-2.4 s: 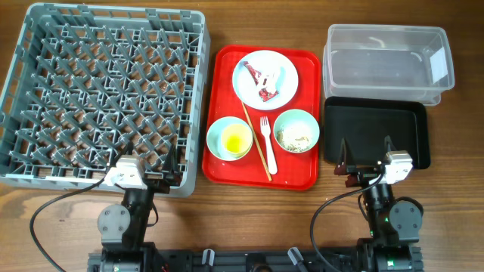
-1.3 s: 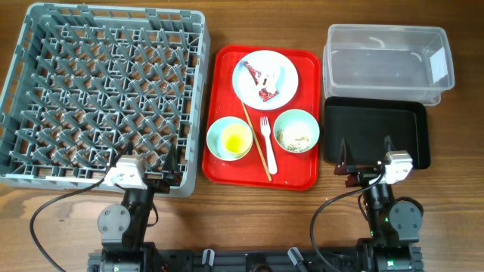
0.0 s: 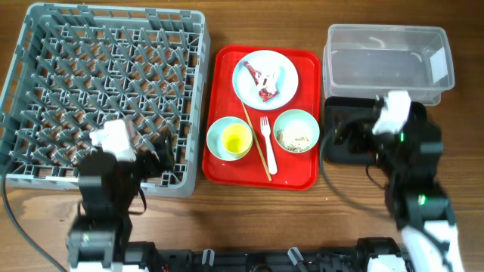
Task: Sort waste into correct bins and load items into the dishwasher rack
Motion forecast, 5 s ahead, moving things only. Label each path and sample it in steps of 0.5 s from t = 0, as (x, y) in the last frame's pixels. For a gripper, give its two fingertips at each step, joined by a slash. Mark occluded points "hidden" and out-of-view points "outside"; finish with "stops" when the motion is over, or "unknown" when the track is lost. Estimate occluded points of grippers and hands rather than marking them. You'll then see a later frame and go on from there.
crumpled white napkin: (268, 78) (268, 78) (268, 78) (268, 78) hidden hidden hidden (366, 79) (366, 82) stops
red wrapper: (261, 83) (261, 83) (261, 83) (261, 83) (261, 83) (261, 84) (262, 86) (263, 88) (263, 88) (263, 88) (283, 77)
robot's right gripper: (333, 109)/(371, 108) (322, 89)/(357, 87) (297, 57)/(335, 52) (263, 48)/(298, 43) (256, 75)/(280, 76) (275, 80)/(276, 80) (352, 36)/(363, 40) (305, 27)/(337, 30) (255, 95)/(278, 72) (256, 100)/(274, 74) (257, 100)/(270, 83)

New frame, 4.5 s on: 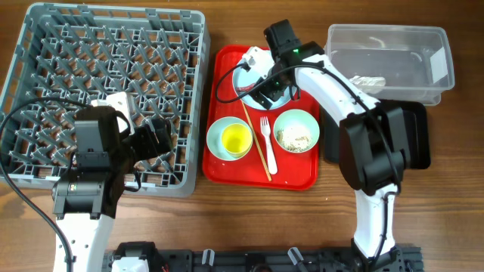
red wrapper: (263, 88) (283, 77) (302, 66) (339, 52) (344, 64) hidden hidden hidden (340, 69) hidden (340, 69)
light green bowl: (296, 131) (296, 131) (296, 131) (296, 131) (296, 131) (296, 131) (297, 129) (298, 128) (299, 126) (335, 113) (348, 124)
rice and food scraps: (295, 138) (295, 138) (295, 138) (295, 138) (295, 138) (295, 138) (296, 136) (297, 135) (299, 134) (334, 120) (354, 135)
robot's right gripper: (256, 100)/(274, 74) (257, 100)/(270, 83) (268, 88)/(268, 88) (348, 36)/(350, 36) (346, 38)/(369, 44) (285, 96)/(308, 94) (268, 139)/(284, 136) (277, 138)/(278, 138) (279, 126)/(280, 126) (318, 103)/(318, 103) (341, 116)/(341, 116)

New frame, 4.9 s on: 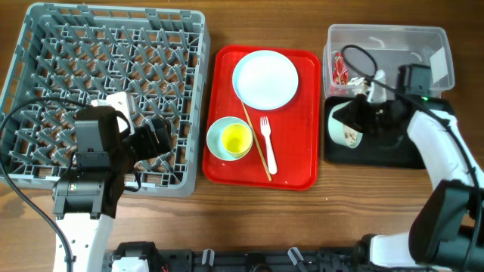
light green bowl: (346, 125) (360, 123) (369, 112) (369, 102) (353, 96) (337, 89) (297, 88) (257, 86) stops
rice and food scraps: (351, 134) (366, 141) (372, 136) (375, 133) stops
yellow cup: (236, 139) (236, 139) (236, 139) (236, 139) (236, 139) (236, 139) (236, 139) (236, 139) (236, 139) (236, 139) (239, 121)
robot's right gripper: (336, 116)/(336, 116) (363, 109)/(363, 109) (386, 93)/(386, 93) (387, 92)/(386, 92) (368, 95)/(368, 95) (327, 82)/(327, 83) (253, 83)/(254, 83) (249, 99)/(254, 96) (254, 97)/(267, 91) (244, 143)/(259, 138) (253, 137)/(253, 137)

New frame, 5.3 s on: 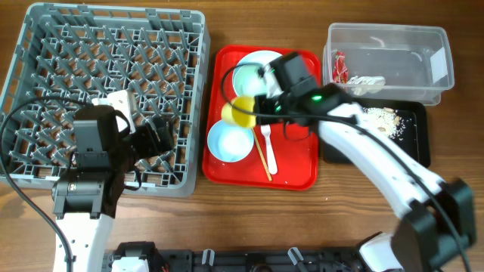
yellow cup: (240, 112) (231, 102) (220, 96) (219, 95) (221, 96) (222, 99) (220, 99) (202, 89) (162, 107) (123, 129) (120, 141)
robot's left gripper: (133, 128)/(171, 121) (179, 96)/(205, 95) (207, 89)/(217, 107) (212, 95)/(216, 113) (212, 94)/(216, 113) (212, 95)/(215, 111) (212, 96)/(215, 114) (188, 88)/(195, 93) (141, 117)/(155, 110) (103, 142)/(120, 131) (104, 148)/(121, 138)
robot's right gripper: (256, 108)/(257, 108) (240, 97)/(240, 97) (232, 95)/(232, 95) (233, 95)/(233, 95) (235, 99)/(235, 99) (235, 100)/(235, 100) (235, 96)/(238, 99) (243, 93)/(254, 100) (284, 103)/(301, 108) (309, 104)/(328, 107) (310, 106)/(329, 109)

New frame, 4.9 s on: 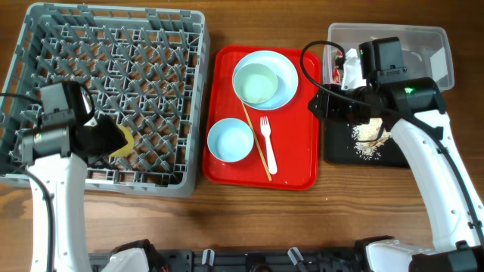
light blue bowl: (230, 139) (230, 139) (230, 139) (230, 139) (228, 136) (216, 120) (204, 105) (172, 86) (150, 73) (141, 72) (130, 78)
robot's left gripper: (102, 148)/(120, 137) (107, 152)/(132, 137) (105, 135)/(139, 115) (174, 116)/(213, 114) (237, 136)/(263, 145) (250, 157)/(251, 157) (254, 129)/(254, 129) (192, 78)/(192, 78) (155, 61)/(155, 61) (143, 62)/(143, 62) (122, 75)/(122, 71)
robot's right gripper: (310, 106)/(329, 109) (308, 106)/(332, 110) (303, 104)/(338, 110) (338, 99)/(375, 110) (345, 101)/(382, 114) (345, 101)/(382, 114) (345, 102)/(383, 115) stops

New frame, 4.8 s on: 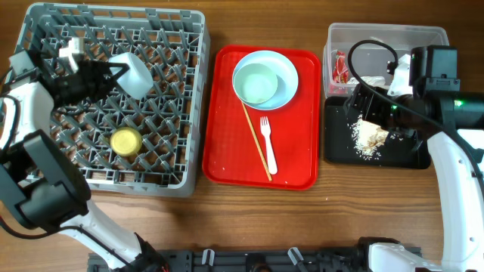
light green bowl: (255, 84) (255, 84) (255, 84) (255, 84) (255, 84) (255, 84) (228, 61) (201, 39) (175, 22) (157, 30) (146, 37)
light blue bowl: (132, 75) (128, 82) (126, 88) stops
robot's left gripper: (128, 70)/(128, 68) (108, 92)/(111, 81) (92, 81)/(99, 69) (187, 46)/(212, 50) (261, 58)/(287, 72) (268, 97)/(277, 102) (273, 90)/(273, 90) (253, 42)/(253, 42) (180, 16)/(180, 16) (159, 22)/(159, 22) (152, 26)/(153, 25)
robot's right gripper: (345, 105)/(383, 118) (345, 105)/(383, 118) (349, 104)/(388, 118) (373, 105)/(411, 126) stops

